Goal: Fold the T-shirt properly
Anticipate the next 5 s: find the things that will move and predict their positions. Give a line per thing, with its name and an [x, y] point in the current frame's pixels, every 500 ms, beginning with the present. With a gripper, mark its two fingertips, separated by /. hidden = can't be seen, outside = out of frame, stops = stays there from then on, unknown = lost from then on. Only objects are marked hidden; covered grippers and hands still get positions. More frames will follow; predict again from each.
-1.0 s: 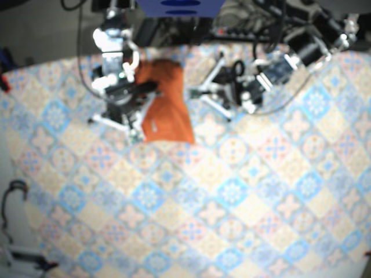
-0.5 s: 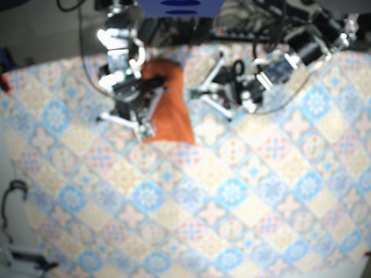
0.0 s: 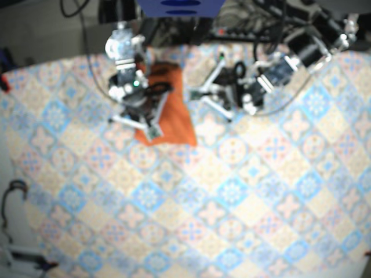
robot's left gripper: [213, 83]/[213, 83] [210, 108]/[210, 108] [182, 108]/[182, 108] [187, 109]/[187, 109] [195, 111]/[195, 110] [211, 121]/[211, 121] [261, 113]/[261, 113] [303, 40]/[303, 40] outside [269, 11]/[269, 11] [227, 40]/[227, 40]
robot's right gripper: [152, 112]/[151, 113] [152, 112]/[151, 112] [152, 112]/[151, 113] [152, 112]/[151, 112] [150, 117]/[149, 117] [133, 121]/[126, 123] [86, 91]/[79, 92] [86, 7]/[79, 9] outside outside outside

